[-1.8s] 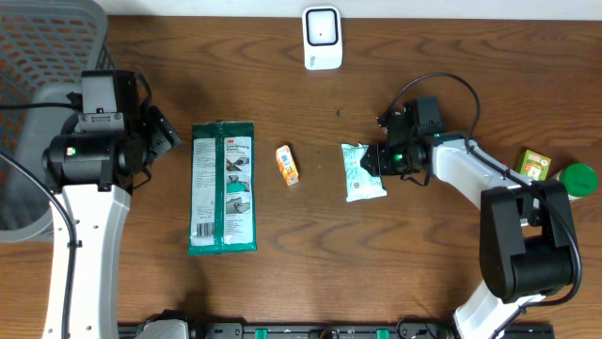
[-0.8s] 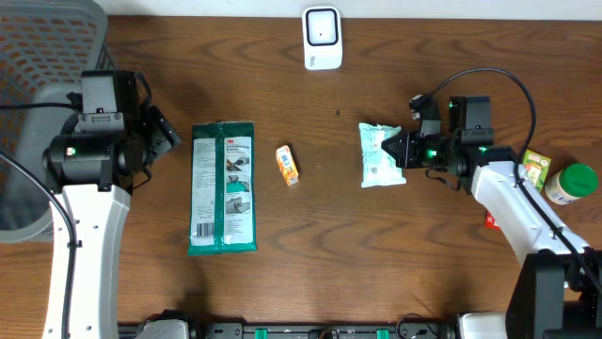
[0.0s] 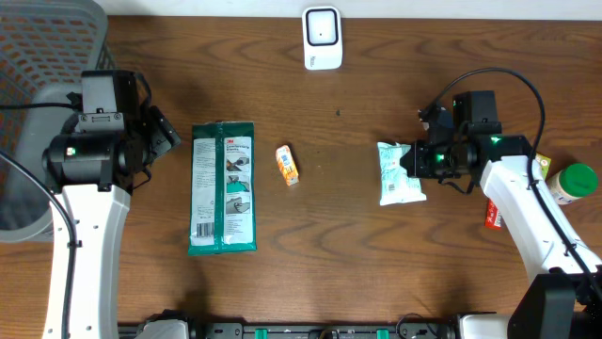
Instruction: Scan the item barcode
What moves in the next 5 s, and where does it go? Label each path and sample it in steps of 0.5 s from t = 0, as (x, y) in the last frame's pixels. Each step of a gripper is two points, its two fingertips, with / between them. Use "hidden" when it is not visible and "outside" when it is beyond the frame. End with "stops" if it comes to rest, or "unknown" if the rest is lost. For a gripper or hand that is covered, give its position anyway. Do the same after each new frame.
pale mint wipes packet: (401, 173) (407, 131) (414, 89) (410, 44) hidden hidden (316, 12) (313, 16) (327, 30) (362, 64) (397, 100)
robot's right gripper: (404, 162)/(404, 162) (398, 166)/(398, 166) (411, 121)/(411, 121) (409, 29)/(409, 29) (328, 5)/(328, 5) outside (309, 10)/(309, 10) (305, 17)/(305, 17) (307, 15)/(307, 15) (344, 38)/(344, 38) (410, 89)/(410, 89)

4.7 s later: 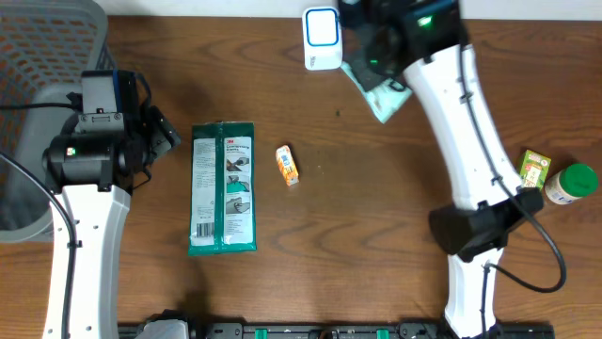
pale mint wipes packet: (381, 83) (412, 116) (443, 148) (466, 172) stops
robot's right gripper: (376, 73)/(376, 73) (420, 113)/(420, 113) (442, 158)/(442, 158) (464, 162)/(486, 165) (457, 152)/(497, 158) (365, 128)/(393, 126) (267, 164)/(296, 142) (277, 171)/(307, 152) (323, 150)/(354, 139) (298, 154)/(311, 146) (298, 166)/(310, 154)

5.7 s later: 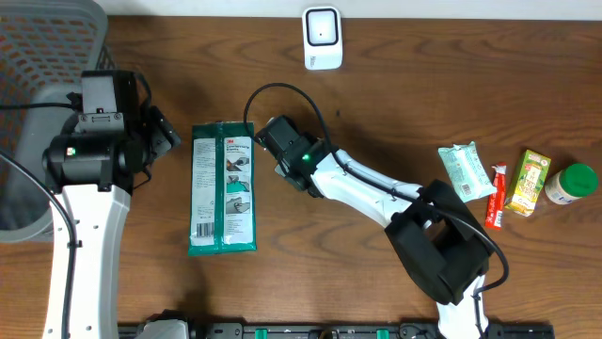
small orange pack: hidden hidden hidden hidden hidden hidden hidden hidden hidden (301, 68) (328, 6)
robot's right gripper: (296, 159)/(306, 147) (302, 162)/(307, 157) (299, 166)/(307, 156) (291, 153)/(303, 138) (297, 154)/(308, 138) (303, 150)/(314, 134) (301, 157)/(311, 139) (304, 162)/(312, 148) (309, 152)/(309, 152) (315, 51)/(315, 51) (331, 4)/(331, 4)

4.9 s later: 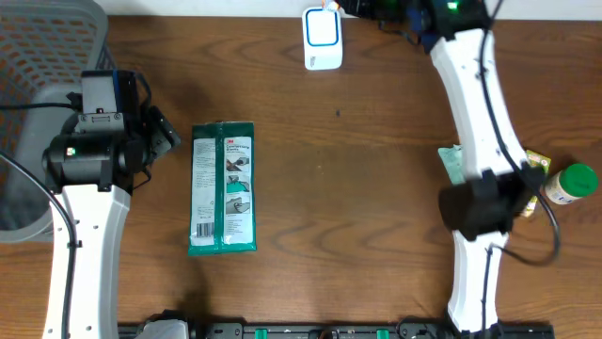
small orange pack: (330, 2) (321, 19) (321, 22) (355, 39) (432, 92) (487, 136) (506, 159) stops
robot's right gripper: outside (318, 22)/(318, 22) (324, 34)/(324, 34) (343, 46)/(343, 46) (452, 80)/(452, 80) (489, 140)/(489, 140) (471, 150)/(513, 155) (379, 123)/(403, 128) (260, 165)/(288, 159) (226, 202)/(261, 184) (230, 197)/(264, 184)

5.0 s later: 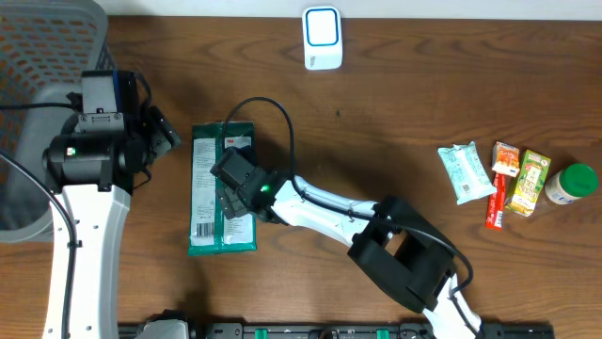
green 3M gloves package: (222, 187) (242, 181) (277, 173) stops
robot's left gripper: (116, 158)/(159, 131) (116, 158)/(159, 131) (116, 158)/(159, 131) (116, 158)/(159, 131) (116, 158)/(159, 131) (116, 158)/(159, 131) (134, 150)/(165, 130) (210, 168)/(213, 167) (227, 173)/(229, 172) (244, 169)/(246, 168) (244, 169)/(246, 168)
robot's right gripper: (230, 197)/(264, 184) (274, 182)/(310, 173) (300, 171)/(337, 164) (299, 173)/(336, 164) (298, 174)/(334, 164) (292, 166)/(327, 148) (301, 164)/(327, 145) (302, 167)/(328, 147) (304, 171)/(327, 157) (297, 178)/(310, 173) (275, 184)/(281, 182)

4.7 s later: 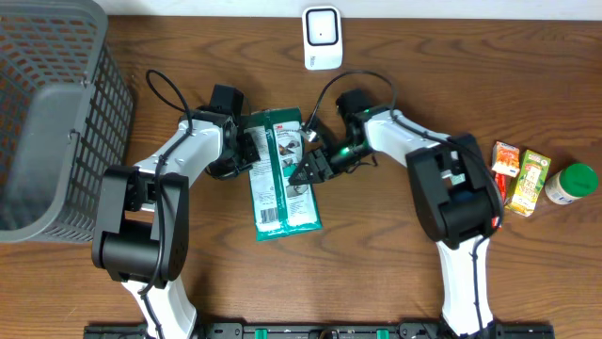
green 3M gloves package: (280, 174) (279, 176) (279, 178) (296, 132) (323, 95) (307, 69) (280, 45) (295, 13) (302, 10) stops
robot's left gripper: (244, 169)/(246, 168) (244, 169)/(246, 168) (238, 168)/(240, 167) (187, 145)/(202, 137) (152, 131)/(189, 111) (138, 128)/(175, 105) stops
robot's right gripper: (289, 182)/(298, 180) (271, 184)/(276, 183) (274, 185)/(274, 185) (294, 149)/(294, 149) (322, 126)/(322, 126) (309, 85)/(309, 85) (281, 61)/(281, 61) (301, 8)/(301, 8) (306, 11)/(306, 11) (307, 16)/(307, 16) (308, 16)/(308, 16)

